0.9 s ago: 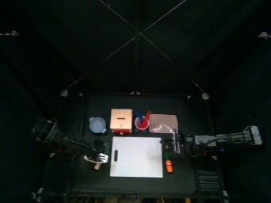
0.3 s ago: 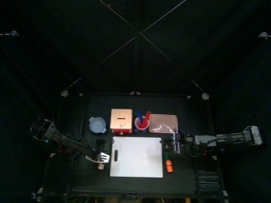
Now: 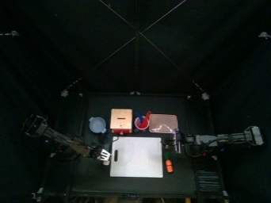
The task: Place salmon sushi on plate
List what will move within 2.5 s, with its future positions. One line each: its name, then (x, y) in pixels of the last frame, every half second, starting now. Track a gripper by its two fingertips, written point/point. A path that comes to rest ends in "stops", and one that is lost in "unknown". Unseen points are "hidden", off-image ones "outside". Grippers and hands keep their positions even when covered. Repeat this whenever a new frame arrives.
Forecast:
salmon sushi: (107, 160) (128, 149) (143, 137) (150, 132) (157, 126) (160, 123)
left gripper: (105, 162)/(109, 159) (129, 148)/(126, 149) (144, 136)/(141, 137) (151, 131)/(148, 132) (158, 126)/(154, 127) (162, 122)/(158, 124)

